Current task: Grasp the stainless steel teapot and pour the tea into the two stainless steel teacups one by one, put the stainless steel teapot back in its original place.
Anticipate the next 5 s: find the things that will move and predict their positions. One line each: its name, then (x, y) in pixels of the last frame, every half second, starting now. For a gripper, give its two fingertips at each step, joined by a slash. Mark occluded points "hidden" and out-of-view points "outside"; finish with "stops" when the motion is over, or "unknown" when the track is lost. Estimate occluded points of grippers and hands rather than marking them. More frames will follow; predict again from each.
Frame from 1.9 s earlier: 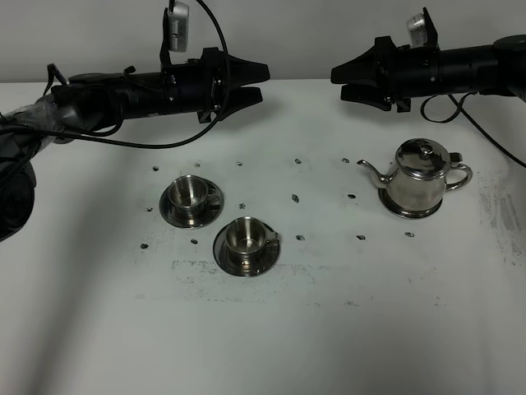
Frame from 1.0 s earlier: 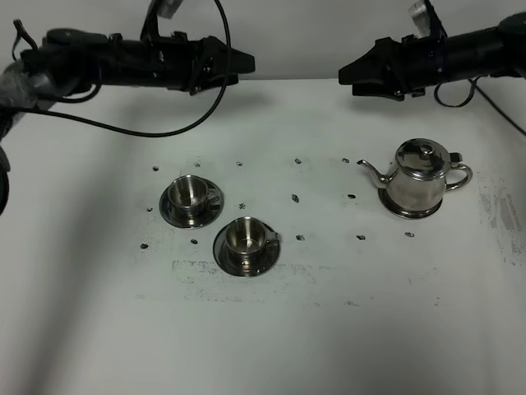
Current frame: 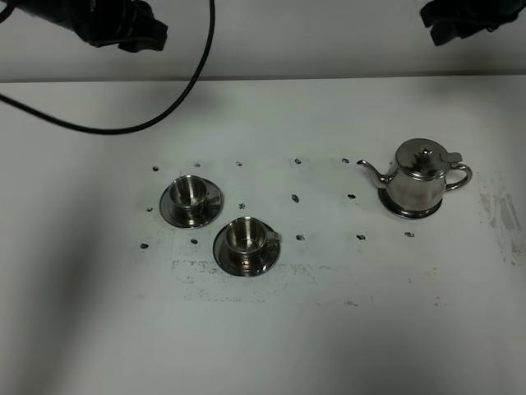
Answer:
left gripper: (166, 35)/(156, 44) (93, 73)/(91, 50) outside outside outside outside outside outside outside outside outside
right gripper: (422, 17)/(433, 38) (461, 65)/(473, 80) (505, 89)/(501, 109) (461, 110)/(456, 133) (451, 105)/(447, 130) (451, 102)/(447, 128) (451, 100)/(446, 126) (452, 100)/(444, 123) (445, 97)/(445, 123) (446, 96)/(456, 128) (447, 111)/(456, 140)

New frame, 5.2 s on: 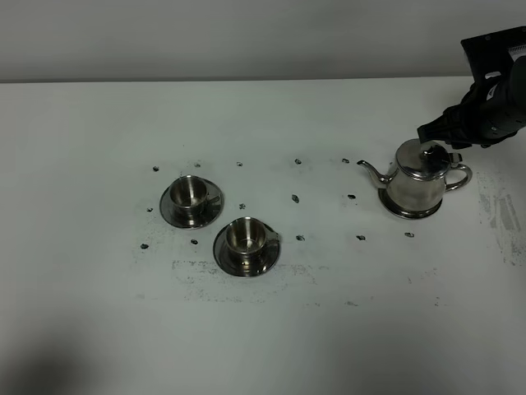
right gripper: (445, 117)/(454, 146) (441, 134)/(452, 163) (437, 152)/(450, 180) (432, 169)/(448, 198) (426, 163)/(439, 186) (421, 162)/(431, 182) (417, 175)/(427, 193) (413, 184)/(422, 200) (419, 192)/(422, 204) (426, 200)/(422, 209) (429, 199)/(422, 205)

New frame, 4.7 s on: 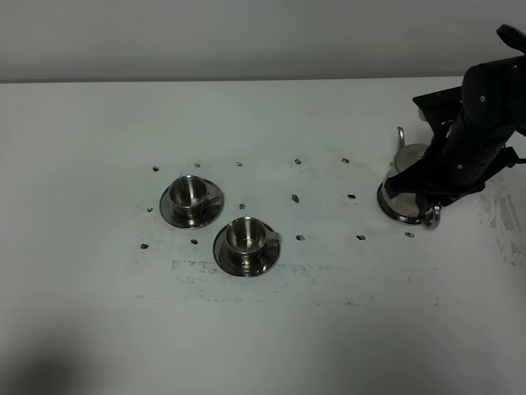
stainless steel teapot: (413, 180) (410, 170) (404, 148) (367, 115) (317, 104) (276, 123) (263, 138) (251, 149) (245, 153) (243, 151) (241, 147)
right gripper: (430, 204)/(422, 211) (429, 194)/(421, 201) (425, 177)/(417, 183) (403, 138)/(396, 143) (357, 117)/(352, 124) (316, 122)/(314, 131) (303, 129)/(301, 137) (287, 136)/(286, 144) (279, 136)/(279, 144) (275, 131)/(274, 139) (269, 126)/(269, 134)

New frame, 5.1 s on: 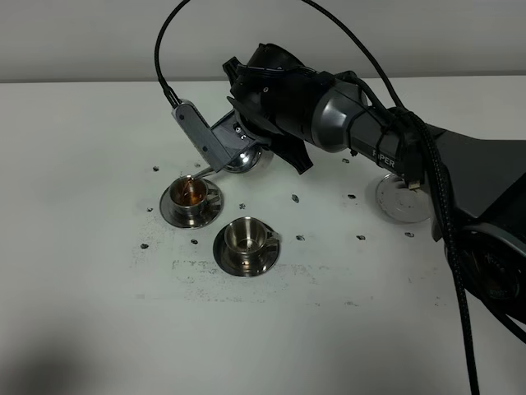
stainless steel teapot: (241, 146) (243, 141) (246, 138) (244, 138) (244, 137) (245, 137) (245, 137) (248, 149) (218, 154) (176, 168) (158, 208)
right gripper: (268, 125)/(268, 133) (268, 119)/(268, 127) (269, 115)/(269, 123) (267, 116)/(267, 124) (266, 115)/(266, 123) (267, 114)/(267, 123) (267, 114)/(267, 123) (278, 130)/(277, 138) (257, 146)/(255, 155) (221, 174)/(217, 183) (201, 220)/(195, 228)

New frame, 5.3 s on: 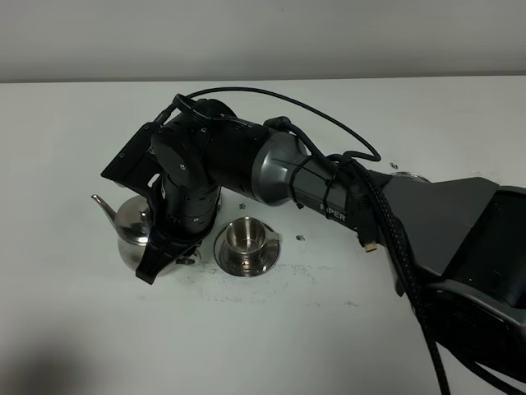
stainless steel teapot: (146, 234) (145, 225) (176, 215) (252, 208) (297, 210) (308, 207) (314, 198) (312, 193) (308, 188) (303, 183) (299, 179)
right gripper: (187, 249)/(182, 258) (189, 242)/(183, 250) (222, 231)/(216, 240) (297, 216)/(293, 225) (339, 203)/(337, 212) (347, 191)/(346, 200) (350, 179)/(350, 189) (344, 171)/(344, 180) (337, 163)/(337, 172) (329, 157)/(330, 166) (322, 151)/(323, 160)

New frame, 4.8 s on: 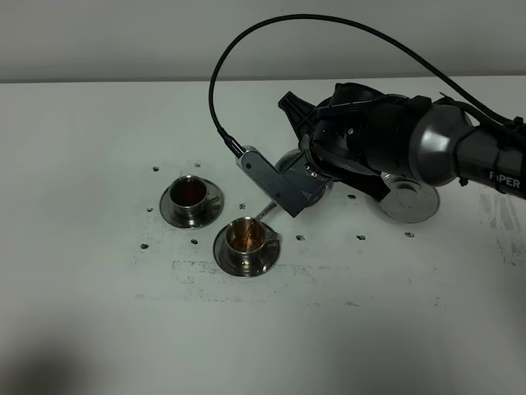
stainless steel teapot: (300, 179) (297, 177) (297, 175) (298, 173) (298, 173) (298, 173) (298, 173) (295, 179) (291, 183) (305, 201) (323, 216)
right gripper: (324, 152)/(325, 161) (319, 149)/(320, 158) (318, 147)/(319, 156) (318, 146)/(319, 155) (318, 145)/(319, 154) (318, 145)/(319, 154) (318, 145)/(319, 154) (319, 151)/(320, 160) (327, 167)/(326, 176) (348, 208)/(343, 216) (365, 235)/(358, 244)

